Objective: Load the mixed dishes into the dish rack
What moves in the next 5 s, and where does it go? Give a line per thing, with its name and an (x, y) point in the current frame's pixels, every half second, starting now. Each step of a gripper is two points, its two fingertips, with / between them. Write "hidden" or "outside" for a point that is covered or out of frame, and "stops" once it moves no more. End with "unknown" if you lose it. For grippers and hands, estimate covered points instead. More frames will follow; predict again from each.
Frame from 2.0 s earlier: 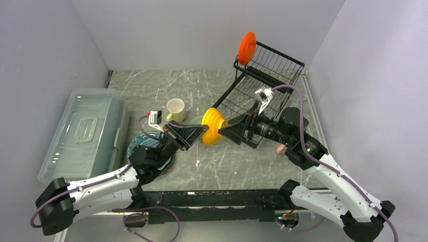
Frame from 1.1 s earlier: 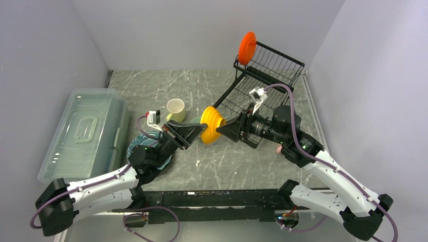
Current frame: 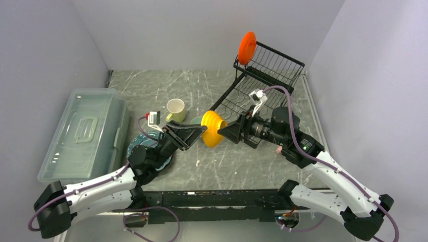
yellow ribbed bowl: (213, 129) (213, 129) (214, 129) (221, 126) (238, 117) (252, 110) (254, 114) (255, 118) (256, 120) (254, 123) (251, 125)
robot's left gripper: (206, 124)/(206, 126) (207, 126)/(207, 127) (208, 127)/(208, 127) (215, 127)/(215, 127) (238, 110)/(238, 110) (252, 105)/(252, 105) (252, 110)/(252, 110) (254, 112)/(254, 112) (254, 114)/(254, 114) (250, 117)/(251, 116) (247, 117)/(249, 116)
robot's right gripper: (219, 130)/(226, 125) (219, 130)/(226, 125) (220, 131)/(227, 126) (231, 131)/(245, 124) (248, 135)/(263, 128) (259, 141)/(273, 134) (261, 142)/(275, 134) (260, 142)/(275, 134) (260, 142)/(275, 134) (258, 139)/(275, 135) (258, 139)/(275, 135)

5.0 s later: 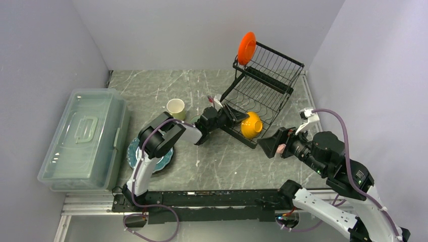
robot's left gripper: (247, 117)/(249, 116) (246, 119)/(248, 117) (245, 121)/(248, 119) (245, 121)/(247, 119) (250, 119)/(251, 119) (256, 118)/(256, 117) (255, 119)/(256, 119) (256, 124)/(257, 124) (257, 126)/(258, 126) (259, 129)/(260, 128) (257, 131)/(261, 131)

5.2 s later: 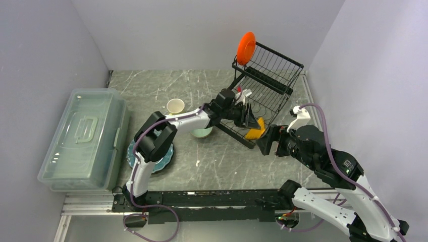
robot's left gripper: (257, 128)/(261, 129) (256, 127)/(260, 128) (253, 126)/(258, 128) (242, 118)/(248, 120) (208, 121)/(214, 126) (186, 136)/(193, 141) (184, 144)/(190, 150) (181, 146)/(187, 152) stops
robot's right gripper: (257, 140)/(276, 138) (257, 140)/(276, 138) (256, 140)/(275, 138) (259, 134)/(279, 134) (256, 133)/(277, 133) (255, 124)/(271, 125) (253, 122)/(263, 123) (256, 125)/(261, 126) (259, 125)/(259, 125) (260, 121)/(260, 121) (259, 117)/(259, 117)

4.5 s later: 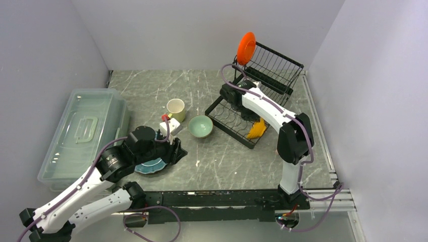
yellow ribbed bowl: (257, 128) (258, 126) (251, 121) (251, 121) (252, 121) (252, 121) (249, 122) (247, 120) stops
robot's left gripper: (181, 146)/(187, 152) (181, 146)/(187, 152) (180, 144)/(187, 151) (180, 145)/(187, 151) (205, 138)/(211, 145) (234, 130)/(239, 139) (247, 135)/(247, 147) (250, 134)/(250, 143) (249, 126)/(250, 138) (248, 128)/(250, 139) (248, 132)/(248, 132)
robot's right gripper: (260, 121)/(260, 121) (259, 117)/(259, 117) (260, 111)/(260, 111) (260, 112)/(260, 112) (261, 112)/(262, 112) (265, 115)/(265, 115) (260, 116)/(260, 116) stops

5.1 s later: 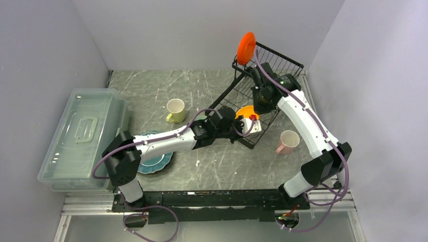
yellow ribbed bowl: (247, 117) (249, 122) (251, 111) (253, 115) (255, 123) (254, 125) stops
robot's left gripper: (248, 132)/(248, 132) (249, 134)/(249, 134) (251, 111)/(251, 111) (254, 120)/(254, 120) (255, 124)/(255, 124) (255, 125)/(255, 125) (255, 127)/(255, 127) (257, 131)/(257, 131) (254, 137)/(256, 138) stops
robot's right gripper: (258, 113)/(260, 113) (257, 105)/(279, 106) (268, 106)/(291, 108) (270, 109)/(293, 111) (270, 111)/(293, 113) (270, 113)/(293, 115) stops

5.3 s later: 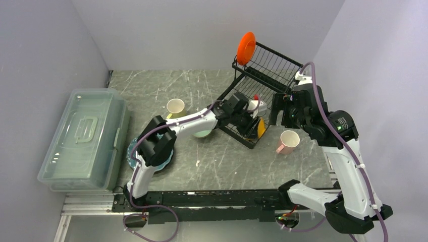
robot's left gripper: (254, 134)/(258, 139) (254, 135)/(259, 142) (253, 129)/(261, 144) (248, 115)/(258, 132) (227, 100)/(240, 117) (199, 124)/(212, 139) (201, 132)/(212, 145) (202, 134)/(210, 144) (204, 135)/(206, 137) (204, 134)/(204, 134) (218, 135)/(218, 135)
robot's right gripper: (271, 116)/(295, 119) (271, 117)/(295, 119) (272, 117)/(296, 119) (273, 117)/(297, 119) (271, 115)/(295, 116) (265, 115)/(289, 116) (264, 116)/(287, 118) stops

